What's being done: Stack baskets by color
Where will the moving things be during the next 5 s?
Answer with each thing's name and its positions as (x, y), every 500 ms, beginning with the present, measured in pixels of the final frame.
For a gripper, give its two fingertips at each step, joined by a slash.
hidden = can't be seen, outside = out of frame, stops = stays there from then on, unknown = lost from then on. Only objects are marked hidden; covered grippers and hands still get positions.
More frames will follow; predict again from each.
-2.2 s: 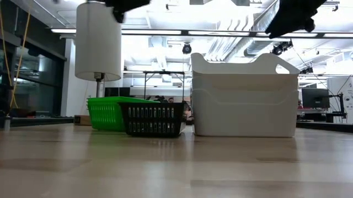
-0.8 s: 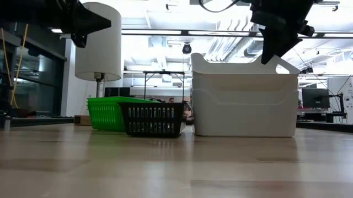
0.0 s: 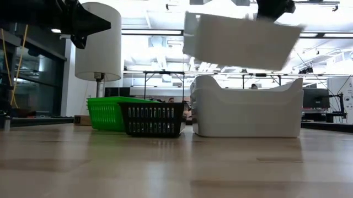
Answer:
white plastic bin: (242, 40) (249, 43) (252, 52) (258, 60) (259, 78) (259, 90) (259, 90) (259, 90) (259, 83) (259, 74) (258, 82)
nested white plastic bins: (247, 109) (247, 109) (247, 109) (252, 109) (255, 109) stops
robot's right gripper: (256, 36)/(256, 36) (261, 45)/(261, 45) (268, 60)/(268, 60) (274, 65)/(274, 65) (274, 65)/(275, 65) (264, 50)/(272, 57) (280, 29)/(283, 38) (286, 62)/(276, 64) (279, 71)/(277, 71) (275, 52)/(275, 52) (267, 53)/(267, 53)

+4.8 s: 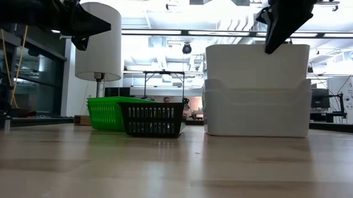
white plastic bin: (258, 75) (259, 91) (259, 95) stops
robot's left gripper: (111, 27)/(111, 27) (111, 27)/(111, 27) (111, 27)/(111, 27) (111, 26)/(111, 26) (110, 18)/(110, 18) (110, 12)/(110, 12) (100, 8)/outside outside outside outside (92, 36)/(92, 36)
robot's right gripper: (268, 53)/(268, 53) (270, 54)/(265, 55) (280, 12)/(278, 19) (287, 34)/(286, 40) (260, 4)/(256, 18) (255, 12)/(252, 25) (255, 12)/(252, 25) stops

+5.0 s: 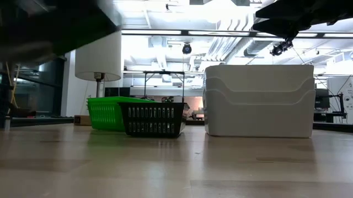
black slotted basket: (60, 26) (160, 23) (149, 64) (150, 86) (148, 92) (150, 110) (151, 115) stops
robot's left gripper: (92, 36)/(92, 36) (158, 28)/(158, 28) (144, 67)/(144, 67) (144, 85)/(144, 85) (146, 87)/(147, 86) (143, 78)/(152, 72) (137, 9)/(140, 0) (114, 21)/(111, 12) (107, 20)/(103, 11) (127, 26)/(131, 19) (159, 69)/(167, 68)
robot's right gripper: (255, 15)/(252, 27) (255, 14)/(252, 27) (255, 16)/(253, 29) (255, 13)/(252, 26) (255, 13)/(252, 26) (255, 12)/(252, 26) (254, 5)/(252, 21) (254, 5)/(252, 21) (254, 8)/(252, 23) stops

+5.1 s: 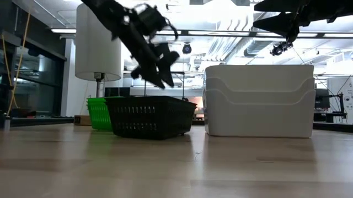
black slotted basket: hidden hidden hidden hidden (173, 75) (188, 40) (191, 32) (188, 28) (166, 24) (151, 70) (148, 86)
robot's left gripper: (162, 80)/(169, 79) (156, 103)/(164, 103) (158, 106)/(162, 107) (163, 104)/(164, 104) (166, 61)/(166, 61) (175, 25)/(175, 25) (176, 15)/(176, 15) (173, 9)/(173, 9) outside (120, 55)/(120, 55) (116, 70)/(116, 70)

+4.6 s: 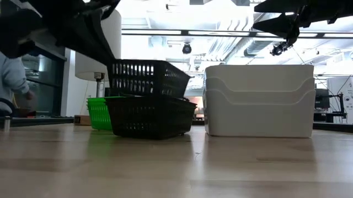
black slotted basket: (148, 81) (148, 87) (148, 92) (146, 93) (146, 93) (146, 104) (146, 111) stops
robot's left gripper: (118, 63)/(118, 63) (117, 71)/(117, 71) (126, 66)/(118, 72) (134, 24)/(123, 28) (126, 55)/(126, 55) (125, 81)/(125, 81) (130, 31)/(130, 31) (112, 12)/(112, 12) (100, 30)/(100, 30) (89, 45)/(89, 45) (88, 43)/(88, 43)
robot's right gripper: (253, 10)/(252, 25) (253, 10)/(252, 25) (253, 10)/(252, 26) (253, 10)/(252, 26) (253, 12)/(252, 27) (253, 12)/(253, 27) (253, 12)/(253, 27) (253, 17)/(253, 31) (253, 16)/(253, 31) (253, 14)/(253, 29) (264, 15)/(263, 25)

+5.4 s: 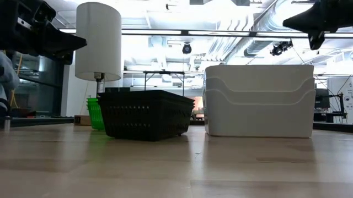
robot's right gripper: (282, 25)/(281, 25) (276, 30)/(276, 30) (274, 48)/(274, 48) (278, 46)/(278, 46) stops

